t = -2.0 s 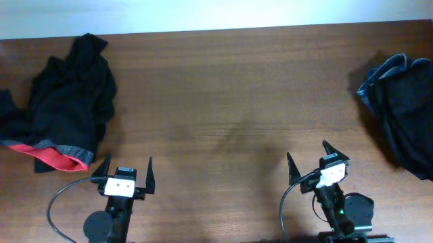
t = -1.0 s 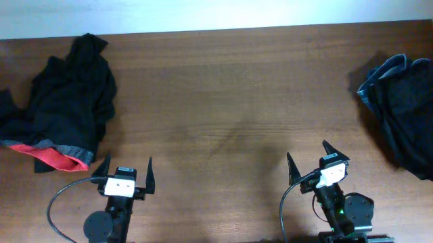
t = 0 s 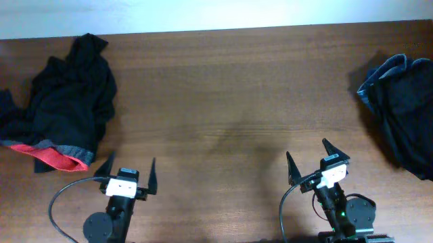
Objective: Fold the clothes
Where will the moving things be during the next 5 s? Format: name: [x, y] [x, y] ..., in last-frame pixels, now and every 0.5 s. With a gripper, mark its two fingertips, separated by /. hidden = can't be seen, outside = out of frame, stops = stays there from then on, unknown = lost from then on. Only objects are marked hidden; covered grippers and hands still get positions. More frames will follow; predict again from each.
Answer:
black pants with red waistband: [66, 109] [66, 109] [66, 109] [66, 109] [66, 109] [66, 109] [66, 109] [66, 109] [65, 108] [98, 68] [173, 44]
robot's left gripper: [114, 152]/[152, 158] [120, 147]/[158, 157] [119, 123]/[154, 129] [122, 143]/[153, 139] [84, 155]/[118, 149] [71, 161]/[99, 153] [72, 164]/[98, 155] [87, 162]/[97, 158] [98, 127]/[98, 127] [103, 7]/[104, 7] outside
robot's right gripper: [289, 152]/[323, 140] [288, 147]/[323, 132] [280, 113]/[309, 107] [262, 118]/[283, 119] [262, 113]/[283, 112] [262, 111]/[283, 110] [263, 110]/[284, 108] [264, 110]/[286, 108] [265, 110]/[288, 108] [275, 109]/[301, 114] [305, 104]/[328, 118]

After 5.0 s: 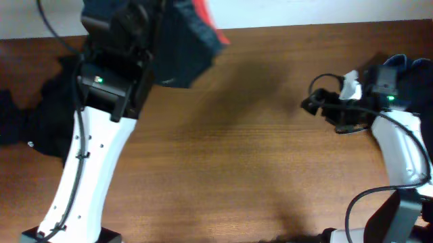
black pants with red waistband: [173, 44] [237, 61] [258, 70] [239, 74] [235, 73] [231, 72] [225, 73] [222, 70] [225, 65] [253, 53] [281, 41]
robot's right gripper: [305, 104]/[328, 118] [327, 93]/[349, 110] [342, 95]/[362, 115] [315, 87]/[329, 94] [286, 64]/[300, 61] [258, 60]/[271, 57] [246, 65]/[256, 63] [243, 72]/[244, 72] [273, 56]/[273, 56] [325, 9]/[325, 9] outside

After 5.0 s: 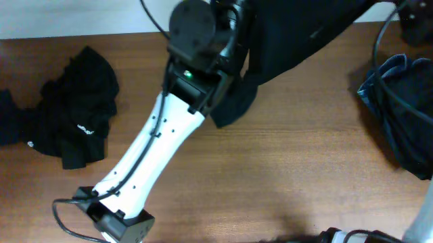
black pants with red waistband: [281, 41] [289, 51] [298, 61] [267, 80] [247, 111] [267, 98] [240, 88] [228, 100] [223, 111] [219, 117] [219, 117]
robot's left gripper: outside outside outside [145, 4]/[146, 4] [145, 35]/[147, 36] [189, 11]/[190, 11] outside [176, 0]/[176, 0] [174, 11]/[194, 10] [158, 19]/[191, 20] [168, 59]/[202, 65]
robot's right gripper: outside outside [425, 5]/[425, 5] [418, 58]/[419, 57] [413, 89]/[413, 88] [394, 38]/[394, 38] [337, 28]/[337, 28] [298, 25]/[298, 25] [282, 30]/[296, 30] [279, 35]/[303, 36] [259, 63]/[284, 60]

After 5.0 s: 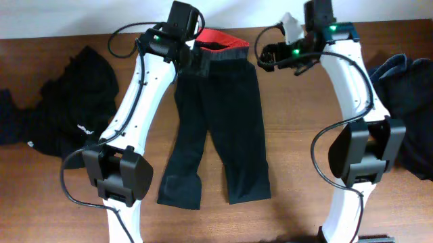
black pants with red waistband: [219, 117] [218, 116] [217, 115] [222, 113] [228, 112] [252, 113] [267, 121] [271, 125] stops
robot's left gripper: [168, 59]/[202, 65] [156, 61]/[190, 57] [147, 59]/[180, 53] [147, 60]/[180, 54] [148, 59]/[181, 53] [157, 55]/[190, 50] [167, 57]/[200, 53] [170, 63]/[202, 59] [168, 83]/[199, 81] [163, 122]/[188, 125] [165, 133]/[187, 136]
robot's right gripper: [259, 63]/[284, 60] [237, 39]/[260, 34] [232, 44]/[253, 44] [236, 46]/[244, 47] [267, 57]/[267, 57] [321, 72]/[322, 72] [351, 100]/[351, 100] [358, 112]/[370, 116] [330, 69]/[363, 77] [300, 63]/[333, 66] [300, 61]/[333, 65]

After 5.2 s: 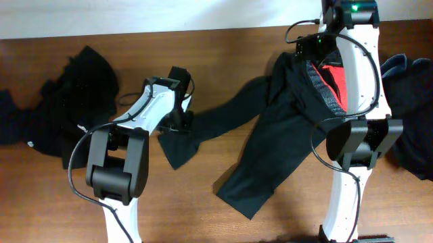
black pants with red waistband: [273, 127] [273, 124] [271, 122] stops
robot's left gripper: [170, 132]/[186, 134] [173, 115]/[177, 116] [158, 82]/[158, 82] [158, 73]/[158, 73] [147, 64]/[159, 64] [134, 74]/[158, 77] [138, 82]/[157, 90] [150, 85]/[150, 85] [147, 75]/[147, 75] [139, 61]/[139, 61] [147, 87]/[147, 87]
robot's right gripper: [300, 61]/[333, 65] [300, 61]/[333, 64] [297, 61]/[330, 63] [293, 59]/[326, 61] stops

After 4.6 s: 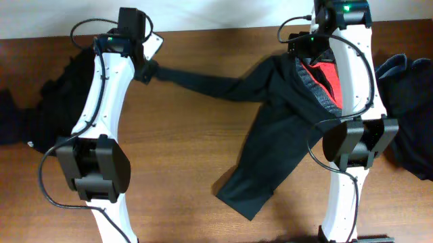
robot's left gripper: [139, 69]/[139, 69] [150, 89]/[150, 89] [155, 109]/[155, 109] [146, 99]/[146, 99] [135, 88]/[153, 94] [110, 70]/[139, 72] [113, 85]/[144, 86] [131, 84]/[154, 88] [149, 95]/[149, 95] [153, 91]/[153, 91] [143, 68]/[143, 68]

